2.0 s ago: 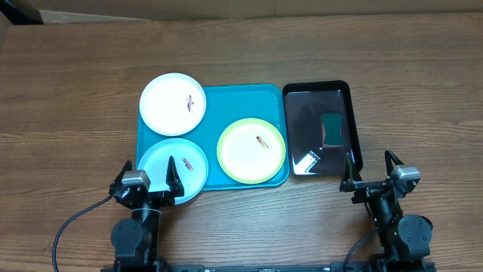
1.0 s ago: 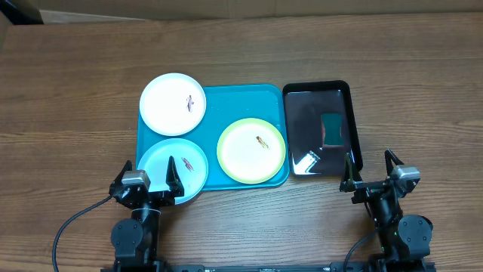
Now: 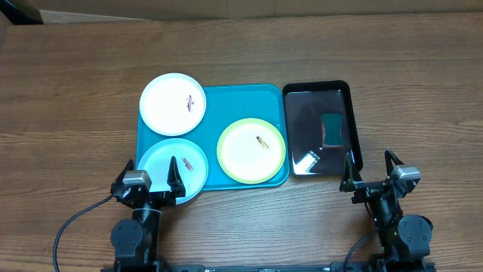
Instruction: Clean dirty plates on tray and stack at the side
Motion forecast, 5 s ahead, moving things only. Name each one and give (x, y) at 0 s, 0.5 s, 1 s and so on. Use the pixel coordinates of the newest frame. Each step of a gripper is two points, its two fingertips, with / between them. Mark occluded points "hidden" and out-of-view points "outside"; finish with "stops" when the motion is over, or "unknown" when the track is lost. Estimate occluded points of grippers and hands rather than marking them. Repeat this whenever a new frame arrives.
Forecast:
robot's left gripper: (133, 161)/(173, 158) (140, 157)/(181, 160) (158, 142)/(196, 131) (200, 136)/(200, 135) (207, 144)/(222, 143) (203, 142)/(217, 139) (207, 157)/(221, 153) (212, 166)/(221, 162) (218, 167)/(227, 162) (221, 168)/(231, 163) (220, 170)/(228, 166)

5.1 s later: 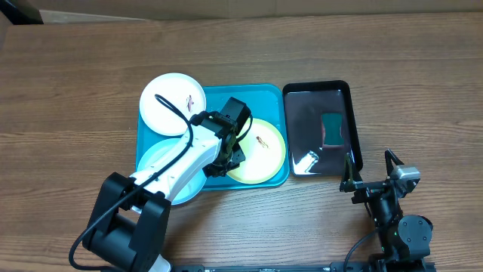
robot's right gripper: (350, 156)/(389, 153) (350, 156)/(389, 153) (350, 156)/(389, 153) (350, 156)/(389, 153) (350, 156)/(389, 153) (349, 156)/(389, 153) (345, 159)/(382, 155) (350, 117)/(393, 122) (332, 127)/(350, 128) (329, 131)/(348, 130) (327, 138)/(344, 137)

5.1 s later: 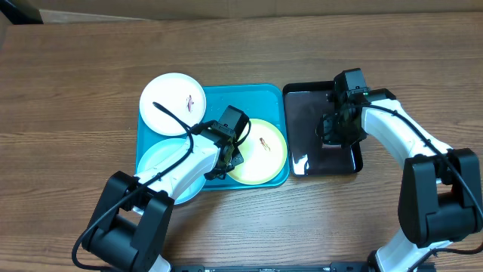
green and pink sponge: (332, 130) (332, 130) (332, 131) (332, 132) (332, 132) (331, 132) (331, 131) (331, 129) (329, 129) (323, 132) (320, 134)
robot's right gripper: (327, 139)/(344, 138) (326, 137)/(342, 136) (329, 138)/(340, 137) (326, 138)/(342, 137) (333, 137)/(335, 137) (334, 135)/(335, 135) (337, 130)/(337, 130) (332, 133)/(333, 133) (331, 134)/(332, 134) (327, 135)/(328, 135) (324, 139)/(324, 139)

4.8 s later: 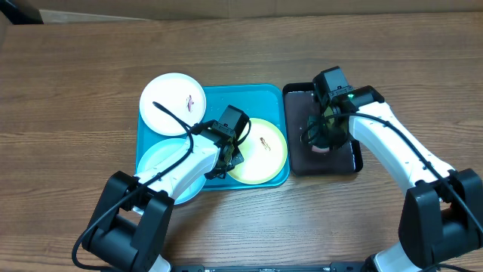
green and pink sponge: (320, 134) (320, 134) (321, 135) (321, 135) (321, 135) (321, 134) (321, 134) (321, 134) (320, 133) (312, 128) (284, 127)
robot's right gripper: (325, 140)/(325, 139) (325, 139)/(326, 139) (326, 140)/(326, 140) (326, 141)/(326, 141) (326, 141)/(326, 141) (326, 140)/(326, 140) (326, 138)/(326, 138) (324, 139)/(325, 139) (324, 140)/(325, 139) (318, 134)/(318, 134) (285, 131)/(285, 131)

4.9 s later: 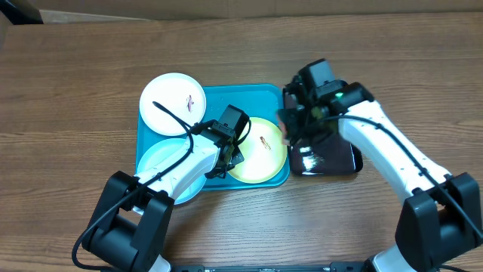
green and pink sponge: (288, 125) (267, 133) (269, 137) (272, 140) (272, 139) (262, 137) (292, 129) (321, 121) (328, 132) stops
robot's right gripper: (291, 131)/(291, 131) (276, 136)/(276, 136) (277, 138)/(277, 137) (278, 142)/(278, 142) (275, 145)/(275, 145) (259, 153)/(259, 152) (271, 130)/(271, 130) (323, 126)/(323, 126) (319, 137)/(347, 133) (334, 98)/(370, 99) (358, 96)/(396, 102)

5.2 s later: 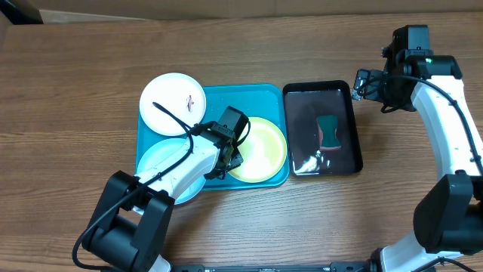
yellow plate: (253, 150) (253, 150) (254, 149) (244, 127) (251, 98) (277, 96) (303, 94) (321, 89) (324, 82) (322, 85) (316, 92)
robot's left gripper: (214, 169)/(227, 162) (215, 168)/(227, 162) (222, 162)/(222, 162) (213, 134)/(213, 134) (218, 104)/(218, 104) (246, 93)/(246, 93) (271, 96)/(271, 96) (301, 89)/(301, 89) (307, 78)/(307, 78) (307, 78)/(307, 78) (288, 90)/(288, 91)
robot's right gripper: (358, 96)/(396, 102) (358, 96)/(396, 102) (358, 96)/(396, 102) (358, 96)/(396, 102) (361, 79)/(398, 86) (415, 78)/(448, 99) stops

